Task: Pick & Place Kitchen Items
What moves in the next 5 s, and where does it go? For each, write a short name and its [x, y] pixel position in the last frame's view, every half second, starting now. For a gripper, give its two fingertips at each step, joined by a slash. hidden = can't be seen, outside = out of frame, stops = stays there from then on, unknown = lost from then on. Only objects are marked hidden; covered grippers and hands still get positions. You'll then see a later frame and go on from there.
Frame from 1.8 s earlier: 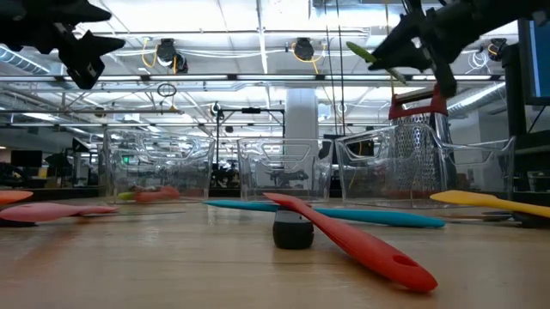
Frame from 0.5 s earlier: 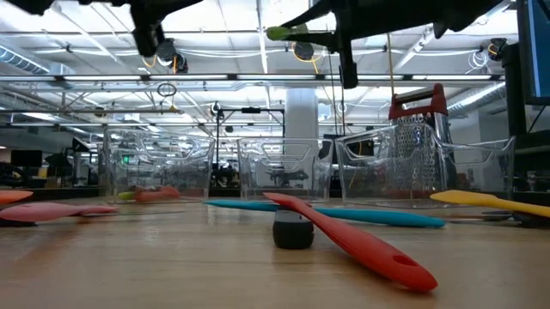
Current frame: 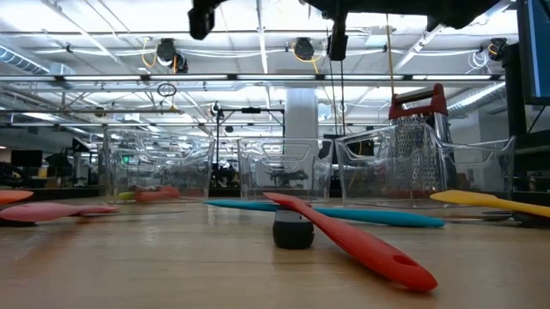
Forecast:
green plastic knife: hidden hidden [282, 5] [280, 18] [267, 31] [245, 49] [261, 85] [278, 117] [281, 119] [278, 120] [279, 134]
robot's left gripper: outside [301, 7]/outside [304, 17]/[306, 13] [300, 32]/[301, 30] [273, 52]/[274, 50] [258, 63]/[258, 62] [275, 95]/[276, 94] [295, 130]/[295, 129] [290, 138]/[291, 137] [284, 121]/[284, 121] [283, 157]/[284, 157]
robot's right gripper: outside outside outside/[280, 3] [279, 3]/[279, 16] [284, 2]/[283, 30] outside/[284, 24] outside outside/[353, 16] outside/[359, 26] stops

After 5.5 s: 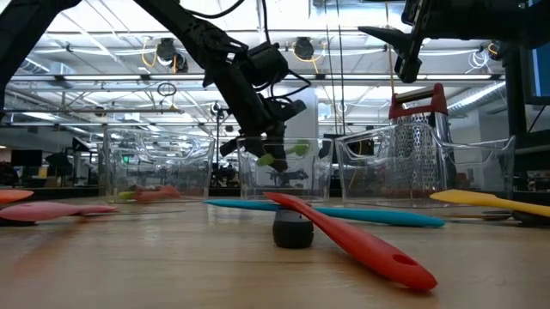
green plastic knife: [283, 154] [289, 166] [283, 194] stops
pink plastic knife: [53, 211] [53, 211] [53, 211] [53, 211] [53, 211] [53, 211] [53, 211] [53, 211] [55, 214] [68, 200] [85, 181]
robot's left gripper: [283, 172]/[287, 170] [285, 170]/[291, 167] [284, 158]/[300, 146] [282, 82]/[292, 67] [247, 51]/[263, 29] [140, 78]/[169, 68] [82, 114]/[122, 110] [13, 159]/[62, 160] [26, 220]/[78, 215] [25, 236]/[59, 232] [78, 205]/[87, 203]
robot's right gripper: [363, 2]/[358, 28] [363, 2]/[358, 28] [363, 1]/[359, 27] [364, 7]/[360, 33] [364, 12]/[360, 38] stops

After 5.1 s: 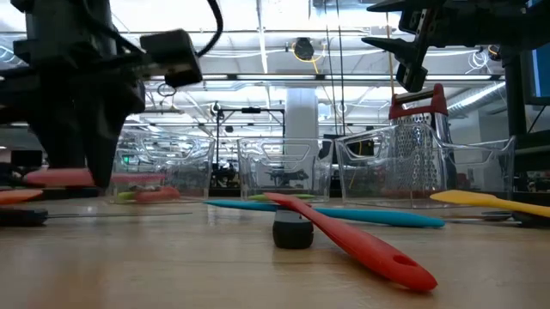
pink plastic knife: [88, 178] [217, 77] [268, 79] [276, 101] [281, 138] [278, 156] [281, 181] [281, 192] stops
robot's left gripper: [91, 186]/[100, 184] [227, 72]/[232, 68] [277, 89]/[280, 85] [274, 100]/[276, 98] [275, 147]/[277, 145] [270, 165]/[275, 163] [274, 165]/[281, 162] [269, 158]/[284, 149] [268, 74]/[281, 56] [207, 35]/[232, 14] [70, 53]/[113, 49]
robot's right gripper: [367, 12]/[362, 39] [367, 12]/[363, 39] [367, 13]/[363, 40] [367, 23]/[364, 49] [368, 28]/[365, 54] stops

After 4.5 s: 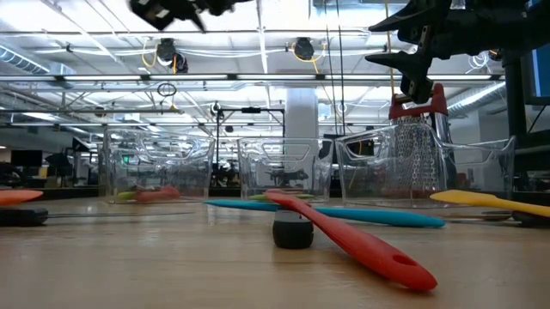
orange plastic knife: [17, 197] [17, 197] [17, 197] [17, 197] [17, 197] [17, 197] [28, 182] [83, 113] [150, 52] hidden hidden
robot's left gripper: [207, 35]/[232, 14] [70, 53]/[113, 49] outside/[4, 128] outside outside outside outside [24, 129]/[31, 128] outside outside outside

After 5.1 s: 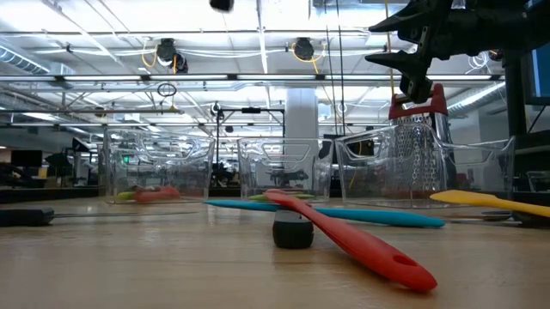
orange plastic knife: hidden [298, 68] [285, 100] [286, 134] [284, 150] [283, 156] [289, 175] [293, 189] stops
robot's left gripper: outside [305, 70]/[307, 68] [280, 102]/[281, 101] [286, 145]/[288, 144] [284, 160]/[285, 159] [280, 166]/[283, 164] [278, 167]/[283, 164] [273, 165]/[286, 157] [283, 110]/[295, 98] [295, 34]/[307, 10] outside
robot's right gripper: [369, 32]/[366, 57] [369, 32]/[366, 57] [366, 36]/[364, 60] [367, 39]/[365, 63] stops

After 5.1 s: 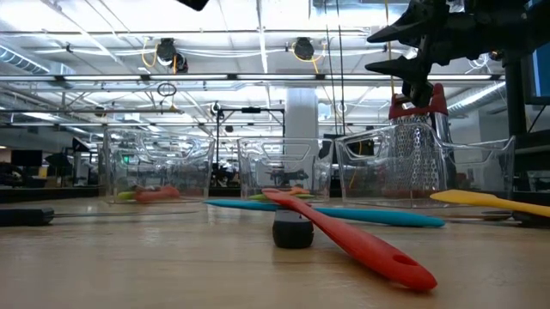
red plastic knife: [357, 243] [357, 243] [357, 243] [357, 243] [357, 243] [357, 243] [357, 243] [351, 213] [348, 199] [354, 197] [379, 202]
teal plastic knife: [332, 214] [332, 214] [332, 214] [332, 214] [332, 214] [338, 213] [344, 215] [349, 216] [353, 216] [357, 217] [368, 218]
knife with thick black handle: [293, 227] [293, 227] [293, 227] [293, 227] [293, 227] [289, 227] [287, 227] [280, 222] [278, 219] [282, 219] [293, 220]
robot's left gripper: outside [260, 54]/[289, 29] [281, 134]/[320, 114] [272, 173]/[310, 158] [260, 204]/[299, 191] [264, 202]/[300, 191] [265, 202]/[300, 191] [278, 197]/[289, 193] [285, 194]/[285, 194] [292, 191]/[292, 191] [304, 188]/[305, 188]

